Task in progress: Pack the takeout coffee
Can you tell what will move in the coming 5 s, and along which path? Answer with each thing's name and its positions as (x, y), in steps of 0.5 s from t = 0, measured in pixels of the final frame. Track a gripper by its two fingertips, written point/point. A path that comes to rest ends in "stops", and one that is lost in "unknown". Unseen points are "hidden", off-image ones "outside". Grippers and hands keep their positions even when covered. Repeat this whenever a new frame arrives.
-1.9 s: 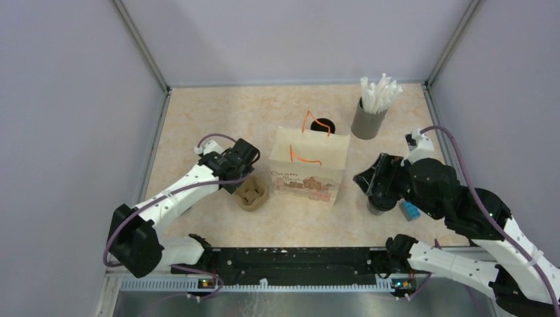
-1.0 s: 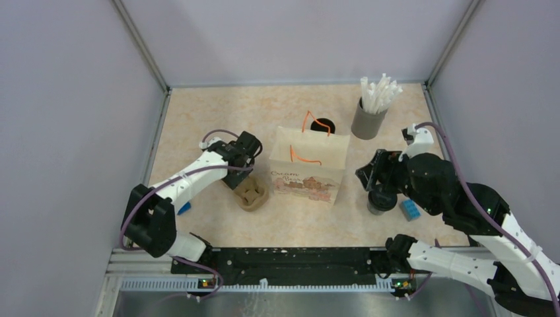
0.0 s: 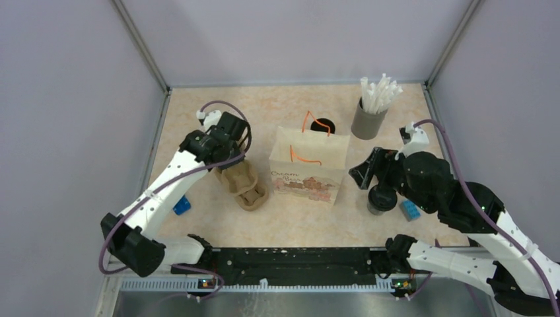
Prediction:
brown pulp cup carrier: (233, 166) (230, 141) (242, 114) (258, 111) (265, 110) (271, 113) (275, 110) (276, 113) (281, 113) (287, 112) (294, 118)
robot's left gripper: (230, 161)/(237, 157) (225, 139)/(234, 139) (241, 110)/(249, 114) (257, 106)/(263, 111) (262, 107)/(268, 113) (267, 111)/(272, 119) (271, 108)/(275, 116) (273, 111)/(277, 119) (280, 110)/(284, 118) (284, 110)/(288, 117) (293, 115)/(296, 123)
robot's right gripper: (350, 169)/(372, 171) (335, 159)/(354, 164) (346, 152)/(354, 155) (341, 148)/(352, 152) (338, 153)/(342, 154) (339, 151)/(339, 151) (338, 149)/(338, 149) (329, 137)/(348, 129) (318, 153)/(328, 136) (305, 165)/(310, 145) (306, 157)/(306, 157)

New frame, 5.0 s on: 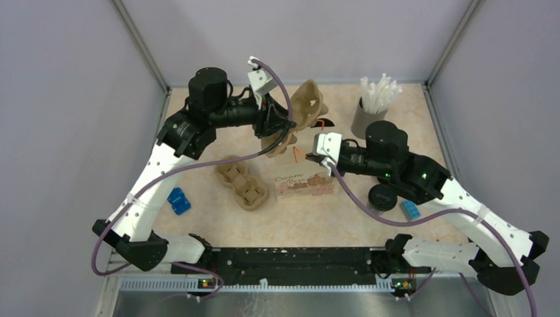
brown pulp cup carrier: (294, 117) (300, 121) (305, 120) (309, 126) (310, 134) (309, 140) (312, 150) (308, 148) (308, 151) (304, 154) (304, 157)
robot's left gripper: (292, 115)/(295, 122) (297, 119)/(300, 126) (302, 117)/(304, 125) (308, 126)/(310, 133) (308, 132)/(310, 139) (307, 138)/(309, 145) (315, 151)/(317, 158) (307, 147)/(309, 155) (306, 151)/(308, 158) (303, 150)/(306, 157) (300, 154)/(305, 164)
robot's right gripper: (306, 156)/(306, 156) (311, 167)/(311, 167) (314, 172)/(314, 172) (318, 180)/(318, 180) (320, 184)/(320, 184) (321, 182)/(321, 182) (320, 178)/(320, 178) (322, 175)/(322, 175) (324, 182)/(324, 182) stops

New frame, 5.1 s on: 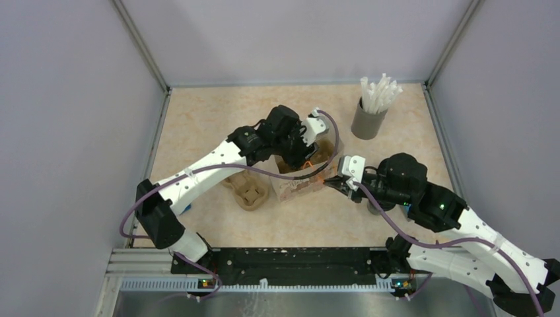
paper bag with orange handles: (305, 162) (310, 161) (312, 162) (313, 164) (313, 164) (313, 164) (316, 163) (320, 163) (319, 165) (317, 164) (315, 163)
brown pulp cup carrier: (304, 158) (308, 167) (310, 172) (312, 174) (312, 174) (312, 174) (313, 175) (316, 176) hidden hidden hidden
robot's left gripper: (301, 149)/(309, 162) (298, 126)/(316, 148) (286, 113)/(309, 133) (264, 119)/(291, 131) (257, 135)/(285, 141) (258, 143)/(285, 146) (270, 152)/(289, 153) (292, 143)/(300, 144) (291, 124)/(303, 126) (281, 118)/(303, 121) (247, 124)/(270, 121)
robot's right gripper: (323, 181)/(323, 181) (326, 181)/(326, 181) (336, 179)/(337, 177) (340, 165)/(353, 152) (340, 136)/(363, 131) (344, 133)/(364, 131) (341, 131)/(345, 130) (353, 136)/(354, 136) (355, 145)/(359, 146) (351, 142)/(362, 143) (359, 143)/(374, 148)

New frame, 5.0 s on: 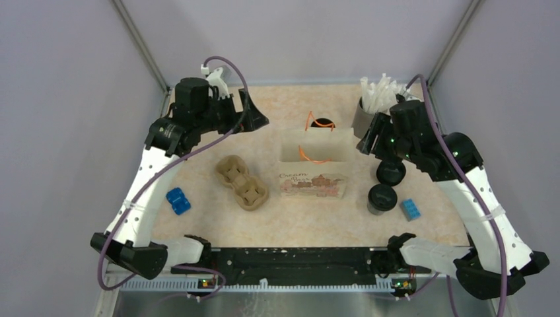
robot's left gripper: (246, 123)/(269, 121) (258, 132)/(277, 131) (251, 136)/(272, 137) stops
robot's right gripper: (359, 145)/(375, 150) (368, 170)/(390, 183) (375, 184)/(398, 200) (373, 183)/(397, 197) (373, 184)/(398, 197) (372, 188)/(396, 200) (371, 186)/(395, 197) (371, 184)/(396, 193) (369, 189)/(393, 198) stops

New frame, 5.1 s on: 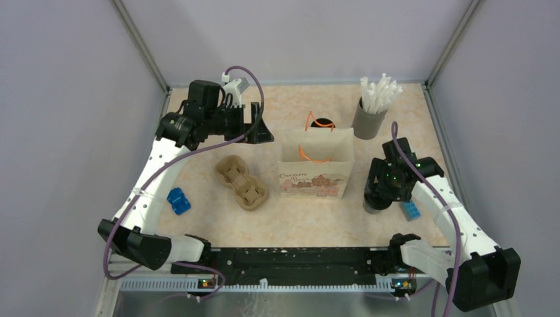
dark coffee cup with black lid: (377, 198) (376, 197) (376, 197) (377, 194) (385, 182) (379, 143) (362, 133) (341, 142) (335, 145) (327, 149) (325, 148)
robot's left gripper: (252, 136)/(273, 137) (252, 136)/(273, 137) (253, 137)/(274, 138) (253, 132)/(273, 134) (257, 131)/(277, 133) (273, 137)/(291, 140) (284, 140)/(292, 143) (292, 138)/(292, 138) (289, 133)/(299, 137) (280, 132)/(297, 138) (286, 138)/(294, 141)
robot's right gripper: (369, 191)/(392, 198) (369, 190)/(390, 197) (370, 191)/(390, 197) (371, 188)/(391, 194) (378, 177)/(399, 183) (386, 128)/(410, 129) (360, 136)/(377, 131) (341, 152)/(357, 144) (334, 148)/(352, 139) (324, 156)/(341, 141) (317, 165)/(332, 147)

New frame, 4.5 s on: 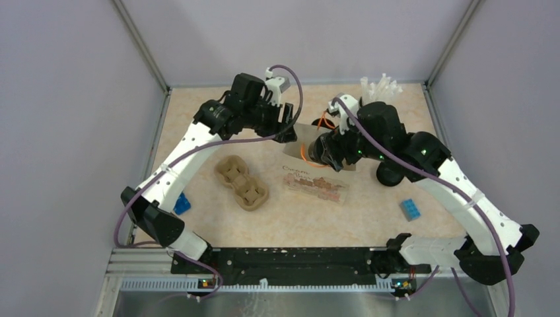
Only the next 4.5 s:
paper bag with orange handles: (318, 165) (315, 164) (312, 164) (320, 169) (321, 176) (320, 179) (319, 181) (317, 173) stops
dark coffee cup with black lid: (327, 149) (325, 148) (323, 148) (323, 157) (321, 172) (319, 181) hidden hidden hidden hidden
robot's left gripper: (280, 132)/(297, 138) (286, 138)/(294, 141) (293, 145)/(293, 145) (297, 145)/(299, 148) (283, 134)/(296, 144) (285, 139)/(299, 147) (293, 145)/(294, 146) (300, 137)/(300, 137) (301, 134)/(301, 134) (281, 147)/(292, 155)
robot's right gripper: (324, 156)/(341, 141) (316, 165)/(331, 147) (319, 154)/(335, 136) (322, 165)/(336, 146) (317, 177)/(328, 156) (312, 188)/(322, 167) (312, 187)/(322, 166) (316, 175)/(325, 153) (328, 173)/(335, 150) (329, 186)/(336, 164)

